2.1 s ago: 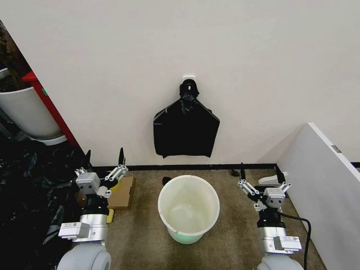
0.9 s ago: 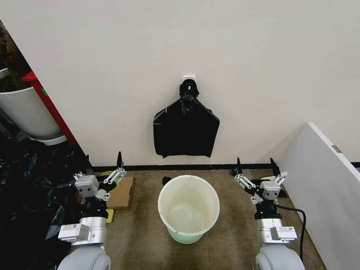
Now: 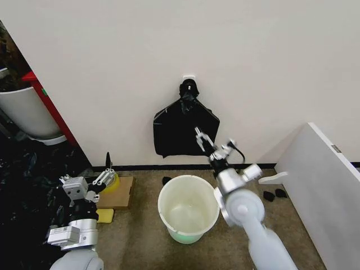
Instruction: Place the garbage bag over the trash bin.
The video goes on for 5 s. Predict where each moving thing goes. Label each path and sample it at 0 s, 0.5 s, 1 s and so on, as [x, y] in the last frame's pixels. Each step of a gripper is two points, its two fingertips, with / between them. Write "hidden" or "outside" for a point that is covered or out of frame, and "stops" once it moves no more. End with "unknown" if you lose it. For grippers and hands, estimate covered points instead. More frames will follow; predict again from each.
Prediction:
black garbage bag: [186, 127] [186, 127] [186, 128] [187, 128] [187, 132] [188, 138] [189, 139] [190, 139] stops
robot's left gripper: [75, 158]/[107, 154] [71, 162]/[103, 157] [72, 162]/[103, 157] [72, 161]/[104, 155] [70, 161]/[102, 156] [74, 163]/[105, 157] [71, 162]/[103, 156] [75, 162]/[105, 156] [73, 163]/[104, 157] [70, 164]/[101, 158] [71, 165]/[102, 159]
robot's right gripper: [207, 136]/[197, 126] [192, 118]/[183, 107] [190, 109]/[185, 103] [188, 108]/[188, 108] [187, 152]/[187, 152] [189, 196]/[189, 196] [181, 196]/[181, 196] [198, 186]/[188, 196] [216, 151]/[198, 164] [205, 145]/[200, 153] [209, 152]/[208, 153]

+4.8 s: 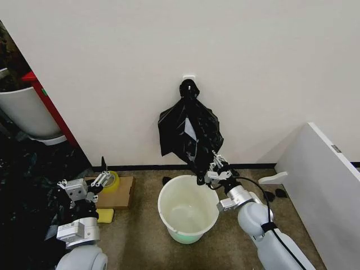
black garbage bag: [192, 138] [192, 138] [191, 138] [194, 137] [194, 136] [193, 137] [191, 138] [188, 138] [188, 138] [182, 138] [173, 140]
robot's left gripper: [71, 165]/[102, 159] [72, 165]/[103, 159] [71, 166]/[102, 160] [73, 166]/[103, 160] [71, 165]/[102, 159] [75, 154]/[105, 149] [121, 135]/[145, 148] [138, 135]/[157, 149] [147, 134]/[158, 142] [147, 140]/[148, 140] [131, 150]/[131, 150]
robot's right gripper: [209, 149]/[207, 153] [210, 150]/[206, 155] [209, 146]/[201, 160] [211, 147]/[208, 153] [217, 150]/[217, 151] [204, 146]/[204, 146] [194, 143]/[194, 143] [183, 146]/[183, 146] [183, 147]/[183, 147] [186, 149]/[186, 149] [198, 189]/[198, 189]

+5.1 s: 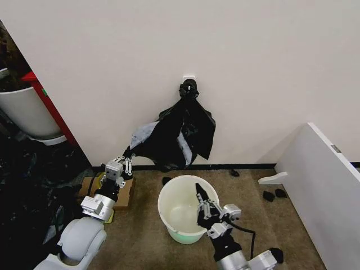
black garbage bag: [172, 141] [173, 141] [175, 141] [175, 141] [175, 141] [175, 144] [177, 151] [181, 155] [183, 158] [179, 151] [180, 153]
robot's left gripper: [131, 147]/[132, 147] [137, 146]/[137, 146] [140, 147]/[140, 148] [141, 148]/[141, 148] [140, 147]/[140, 147] [136, 145]/[136, 145] [135, 147]/[136, 147] [136, 140]/[136, 140] [144, 151]/[144, 151] [138, 137]/[138, 137] [135, 136]/[135, 136]
robot's right gripper: [197, 187]/[197, 187] [201, 172]/[196, 174] [201, 150]/[185, 159] [202, 149]/[185, 160] [197, 153]/[190, 157] [195, 170]/[195, 170] [198, 164]/[198, 164] [207, 157]/[207, 157] [212, 170]/[212, 170] [213, 158]/[212, 158] [210, 150]/[210, 150]

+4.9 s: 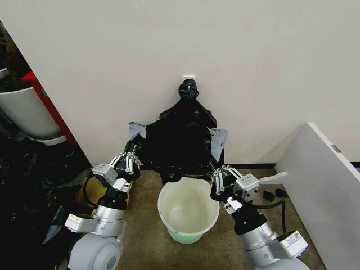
black garbage bag: [179, 150] [182, 162] [184, 174] [186, 178] [188, 188] [190, 190] [191, 188] [191, 183] [189, 174] [193, 186] [192, 199]
robot's left gripper: [135, 136]/[136, 136] [146, 151]/[146, 151] [146, 159]/[146, 159] [149, 161]/[149, 161] [160, 175]/[160, 175] [175, 187]/[175, 187] [160, 169]/[161, 169] [165, 168]/[165, 168] [161, 158]/[161, 158] [167, 169]/[168, 169] [162, 180]/[163, 180]
robot's right gripper: [208, 151]/[208, 151] [215, 151]/[215, 151] [210, 160]/[209, 160] [205, 170]/[205, 170] [206, 178]/[205, 178] [213, 195]/[213, 195] [210, 177]/[210, 177] [215, 188]/[215, 188] [204, 177]/[204, 177] [210, 191]/[210, 191] [220, 208]/[220, 208]

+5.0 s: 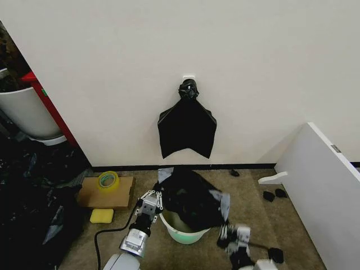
black garbage bag: [192, 199] [187, 205] [185, 205] [185, 204] [187, 218] [189, 218] [188, 217] [184, 218] stops
robot's left gripper: [162, 180]/[163, 180] [148, 199]/[148, 199] [145, 210]/[145, 210] [143, 202]/[143, 202] [142, 227]/[142, 227] [148, 231]/[148, 231] [146, 232]/[149, 232] [128, 223]/[144, 227] [155, 217]/[177, 232] [136, 166]/[157, 172] [97, 149]/[122, 148]
robot's right gripper: [220, 208]/[220, 208] [214, 223]/[214, 223] [215, 235]/[214, 235] [217, 221]/[217, 221] [225, 236]/[225, 236] [226, 224]/[226, 224] [223, 220]/[220, 222] [233, 234]/[216, 239] [231, 198]/[207, 209] [218, 166]/[202, 173] [205, 176]/[192, 184]

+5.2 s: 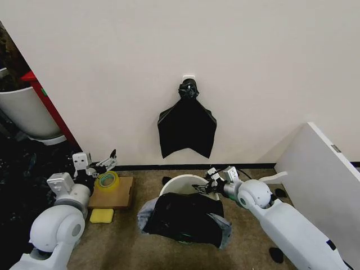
black garbage bag: [184, 219] [184, 217] [180, 208] [183, 196] [186, 204] [186, 204] [186, 204] [188, 203] [191, 202] stops
white and green trash bin: [188, 209] [189, 208] [190, 202] [195, 197] [199, 205] stops
robot's left gripper: [90, 153]/[114, 150] [80, 158]/[105, 153] [82, 163]/[107, 157] [87, 164]/[112, 160] [90, 167]/[115, 162] [98, 171]/[122, 167] [115, 175]/[138, 174] [133, 184]/[157, 185] [144, 195]/[167, 197] [161, 200]/[183, 202] [165, 201]/[185, 202]
robot's right gripper: [203, 178]/[193, 185] [206, 185]/[204, 187] [211, 188]/[211, 188] [220, 200]/[219, 200] [228, 202]/[224, 199] [199, 181]/[181, 186] [203, 192]/[187, 197] [204, 193]/[200, 194] [212, 190]/[212, 190] stops

